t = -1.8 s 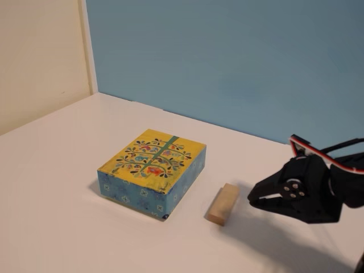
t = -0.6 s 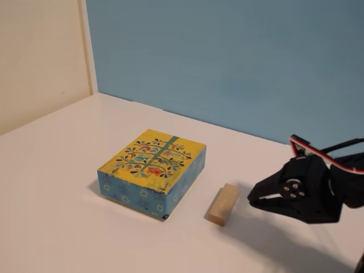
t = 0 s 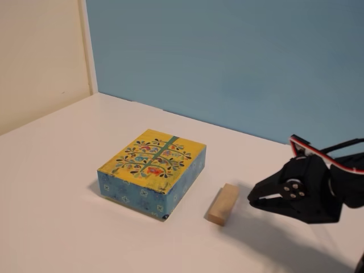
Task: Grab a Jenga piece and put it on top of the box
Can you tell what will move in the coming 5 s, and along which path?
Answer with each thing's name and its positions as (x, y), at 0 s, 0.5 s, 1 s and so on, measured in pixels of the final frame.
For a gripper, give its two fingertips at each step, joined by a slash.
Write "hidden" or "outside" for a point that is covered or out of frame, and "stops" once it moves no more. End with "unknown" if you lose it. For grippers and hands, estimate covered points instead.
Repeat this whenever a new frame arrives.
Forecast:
black robot gripper: (249, 198)/(250, 203) (250, 196)/(251, 201) (251, 194)/(253, 199) (253, 192)/(254, 197) (251, 180)/(252, 184) (250, 167)/(251, 172) (245, 173)/(247, 178) (238, 192)/(242, 197) (226, 192)/(230, 196) (220, 194)/(224, 198) (224, 193)/(228, 196)

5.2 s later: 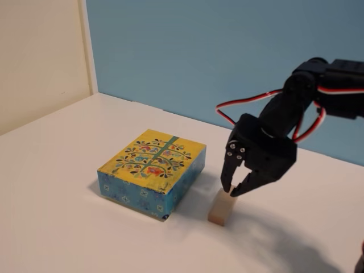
black robot gripper: (227, 192)/(231, 195) (226, 198)/(230, 202) (222, 200)/(227, 203) (216, 196)/(225, 201) (211, 193)/(229, 201) (218, 198)/(236, 206) (218, 203)/(239, 211) (209, 200)/(234, 211) (217, 198)/(242, 210) (216, 201)/(241, 213) (207, 200)/(234, 213)

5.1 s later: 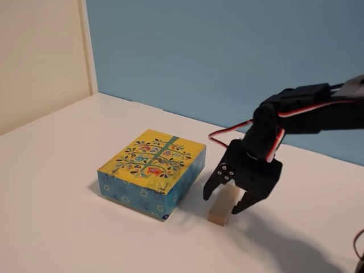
wooden Jenga block: (224, 204) (224, 204) (225, 205) (229, 205) (230, 206) (227, 194) (224, 183) (217, 171) (194, 157) (175, 152) (161, 160)
black robot gripper: (205, 200)/(232, 213) (207, 197)/(234, 211) (212, 199)/(238, 213) (214, 204)/(239, 217) (219, 206)/(238, 217) (215, 194)/(235, 205) (211, 181)/(231, 193) (204, 168)/(224, 181) (181, 155)/(201, 167) (162, 150)/(181, 162) (148, 159)/(167, 171)

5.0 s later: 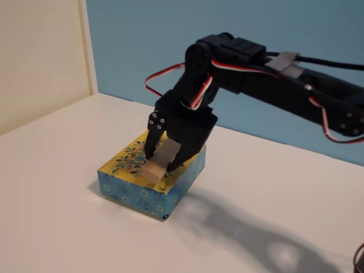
wooden Jenga block: (161, 160) (159, 152) (152, 171) stops
black robot gripper: (148, 159)/(167, 171) (146, 148)/(166, 160) (144, 142)/(170, 159) (188, 125)/(195, 131) (227, 114)/(231, 121) (247, 156)/(249, 162) (259, 188)/(261, 193) (265, 211)/(267, 215) (268, 224)/(271, 228) (270, 229)/(273, 233) (269, 231)/(272, 235)

